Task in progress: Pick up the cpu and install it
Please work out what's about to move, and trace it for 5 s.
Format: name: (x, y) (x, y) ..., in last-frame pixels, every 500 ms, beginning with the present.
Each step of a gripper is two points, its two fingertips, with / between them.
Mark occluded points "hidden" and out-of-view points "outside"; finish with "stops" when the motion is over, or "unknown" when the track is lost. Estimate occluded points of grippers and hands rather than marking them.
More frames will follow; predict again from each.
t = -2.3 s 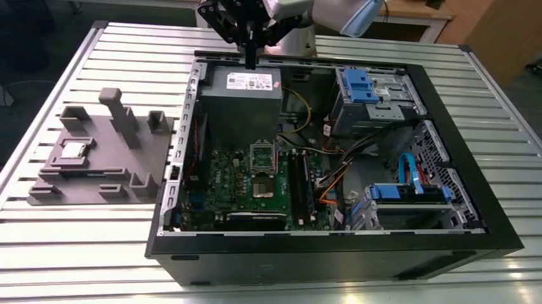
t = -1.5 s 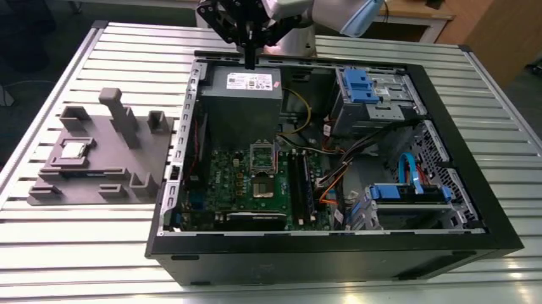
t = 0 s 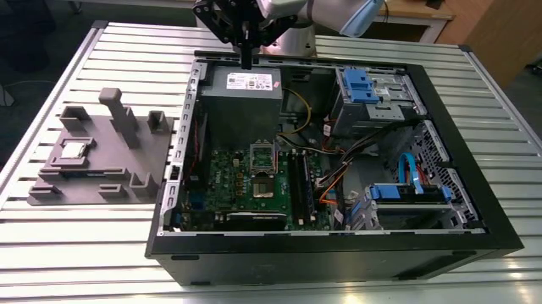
gripper: (248, 67)/(248, 67) (247, 67)/(247, 67) (246, 67)/(246, 67) (246, 67)/(246, 67) (246, 67)/(246, 67) (245, 67)/(245, 67) (239, 67)/(239, 67) (234, 67)/(234, 67) (230, 67)/(230, 67) stops

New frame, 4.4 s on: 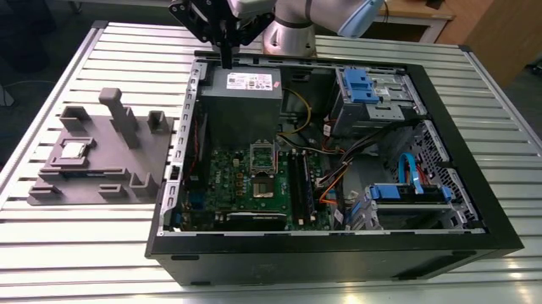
gripper: (229, 67)/(229, 67) (227, 67)/(227, 67) (226, 67)/(226, 67) (224, 67)/(224, 67) (223, 67)/(223, 67) (223, 67)/(222, 67) (220, 67)/(220, 67) (219, 67)/(219, 67) (217, 67)/(217, 67) stops

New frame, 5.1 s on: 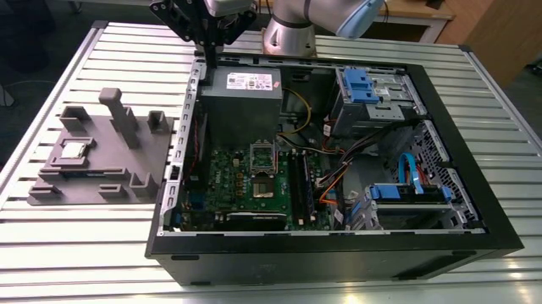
gripper: (214, 66)/(214, 66) (213, 66)/(213, 66) (212, 66)/(212, 66) (211, 66)/(211, 66) (209, 66)/(209, 66) (208, 66)/(207, 66) (207, 66)/(206, 66) (206, 66)/(206, 66) (205, 66)/(205, 66) stops

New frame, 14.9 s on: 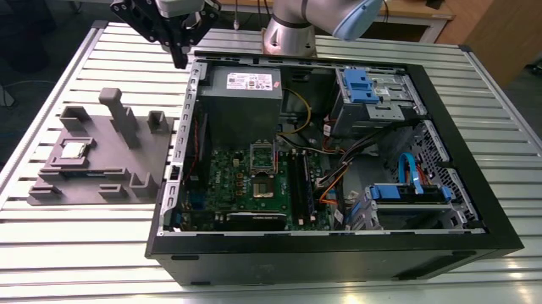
gripper: (183, 67)/(183, 67) (182, 67)/(182, 67) (181, 67)/(181, 67) (180, 67)/(180, 67) (179, 67)/(179, 67) (178, 67)/(178, 67) (177, 67)/(177, 67) (173, 67)/(173, 67) stops

